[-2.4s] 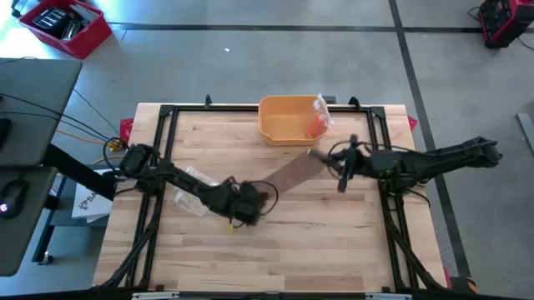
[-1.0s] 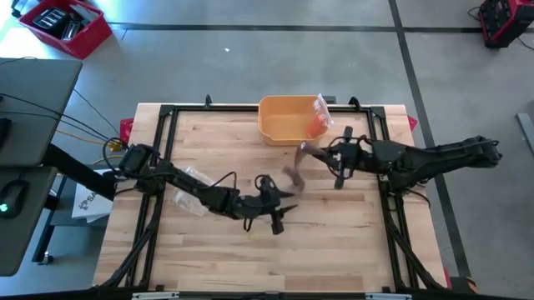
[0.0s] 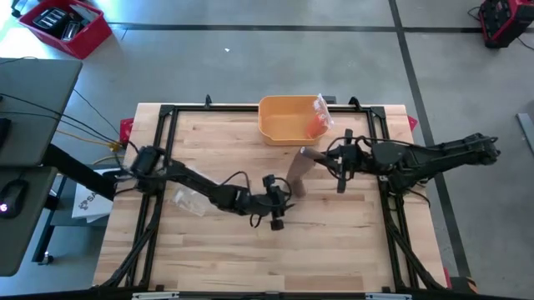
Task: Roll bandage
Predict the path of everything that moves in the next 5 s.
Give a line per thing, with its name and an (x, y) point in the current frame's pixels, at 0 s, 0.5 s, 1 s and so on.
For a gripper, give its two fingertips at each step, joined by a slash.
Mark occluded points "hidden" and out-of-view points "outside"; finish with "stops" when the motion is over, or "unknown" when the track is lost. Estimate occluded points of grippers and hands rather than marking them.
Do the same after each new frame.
brown bandage: (300, 169) (299, 165) (300, 164) (307, 164) (313, 160) (313, 149) (309, 167) (304, 168) (301, 166) (304, 162) (310, 152)
robot's left gripper: (292, 195)/(294, 204) (301, 190)/(303, 199) (292, 172)/(296, 178) (292, 205)/(292, 207) (276, 231)/(276, 231) (289, 205)/(292, 214) (310, 187)/(311, 199) (310, 193)/(314, 206) (292, 189)/(300, 200) (286, 196)/(294, 207) (296, 184)/(303, 194)
robot's right gripper: (314, 158)/(314, 156) (314, 158)/(314, 155) (314, 159)/(314, 157) (322, 148)/(322, 146) (327, 148)/(328, 145) (335, 142)/(335, 139) (331, 145)/(331, 142) stops

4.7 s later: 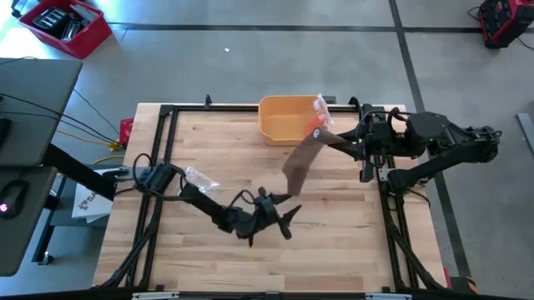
brown bandage: (307, 158) (311, 148) (309, 154) (307, 154) (311, 152) (313, 150) (315, 148) (318, 146) (322, 149) (320, 162) (315, 143)
robot's left gripper: (294, 194)/(301, 205) (295, 178)/(302, 188) (300, 172)/(307, 183) (298, 172)/(306, 183) (299, 172)/(307, 182) (301, 164)/(308, 174) (308, 165)/(312, 171) (310, 171)/(310, 172) (313, 186)/(313, 186) (310, 218)/(310, 219) (312, 208)/(312, 213)
robot's right gripper: (328, 143)/(328, 140) (330, 140)/(330, 136) (332, 138)/(332, 134) (331, 139)/(331, 135) (331, 139)/(331, 136) (331, 139)/(331, 135) (332, 138)/(332, 135) (333, 137)/(333, 133) (338, 130)/(338, 126) (333, 121)/(334, 118) (322, 131)/(323, 128)

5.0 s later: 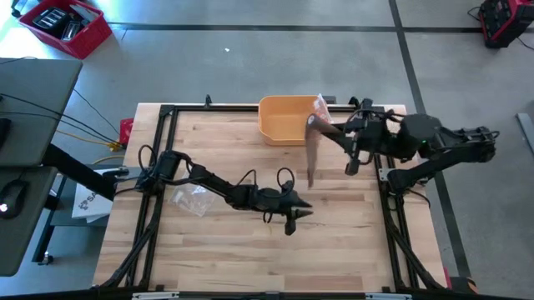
brown bandage: (315, 143) (311, 125) (336, 121) (337, 115) (335, 124) (328, 128) (329, 134) (331, 121) (332, 119) (331, 126) (332, 132)
robot's left gripper: (312, 208)/(312, 213) (309, 180)/(313, 189) (309, 170)/(314, 180) (312, 152)/(317, 161) (314, 148)/(321, 157) (311, 158)/(317, 167) (315, 168)/(316, 170) (316, 187)/(316, 187) (303, 173)/(310, 182) (307, 160)/(314, 171) (309, 160)/(316, 170)
robot's right gripper: (322, 131)/(323, 128) (342, 116)/(342, 112) (353, 106)/(354, 102) (361, 100)/(362, 96) (360, 101)/(361, 97) (359, 103)/(359, 100) stops

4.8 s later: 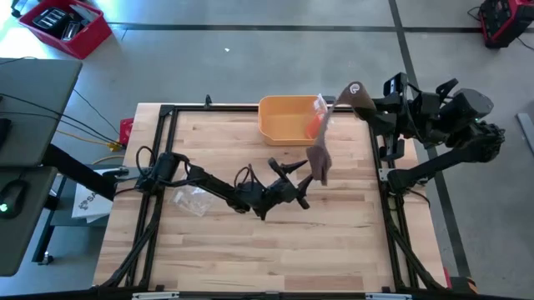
brown bandage: (331, 129) (331, 133) (331, 133) (329, 130) (323, 128) (321, 127) (317, 133) (311, 140) (311, 181) (325, 237) (332, 250)
robot's left gripper: (307, 160)/(316, 171) (308, 163)/(315, 173) (310, 168)/(316, 177) (310, 171)/(310, 171) (281, 183)/(282, 183) (267, 209)/(267, 209) (251, 248)/(251, 248) (244, 259)/(244, 259) (272, 251)/(272, 251) (263, 259)/(264, 264) (243, 257)/(244, 259)
robot's right gripper: (356, 106)/(356, 103) (355, 106)/(356, 103) (355, 107)/(355, 103) (355, 107)/(355, 104) (354, 104)/(355, 101) (354, 87)/(355, 84) (361, 69)/(362, 66) (366, 62)/(368, 60) (357, 154)/(355, 151) (377, 221)/(373, 218) (365, 231)/(362, 228)

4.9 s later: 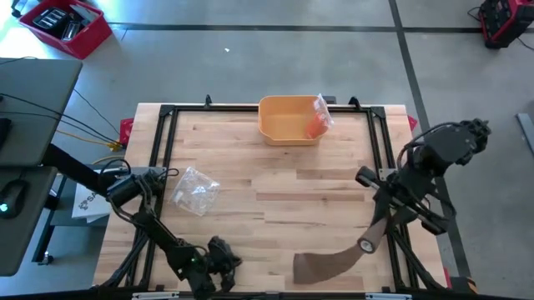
brown bandage: (340, 257) (298, 223) (286, 217) (290, 223) (294, 229) stops
robot's left gripper: (241, 260)/(242, 262) (248, 232)/(248, 233) (233, 184)/(233, 185) (240, 189)/(242, 191) (262, 205)/(263, 209) (268, 193)/(269, 198) (268, 183)/(271, 196) (263, 180)/(267, 193) (271, 184)/(273, 197) stops
robot's right gripper: (374, 235)/(371, 233) (287, 177)/(285, 175) (263, 164)/(262, 162) (270, 174)/(269, 173) (284, 193)/(282, 191) (287, 192)/(285, 190) stops

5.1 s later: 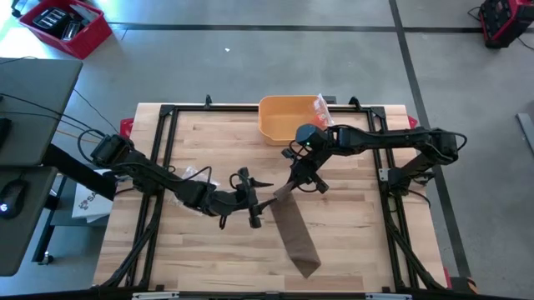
robot's left gripper: (274, 184)/(277, 197) (277, 183)/(279, 196) (278, 188)/(279, 193) (276, 188)/(276, 188) (268, 181)/(268, 181) (261, 177)/(261, 177) (262, 196)/(262, 196) (272, 218)/(273, 219) (278, 209)/(278, 219) stops
robot's right gripper: (289, 190)/(287, 188) (289, 190)/(287, 188) (288, 190)/(287, 188) (286, 186)/(283, 183) (281, 177)/(276, 166) (282, 176)/(278, 164) (305, 215)/(298, 207) (306, 205)/(301, 196) (297, 209)/(292, 201) stops

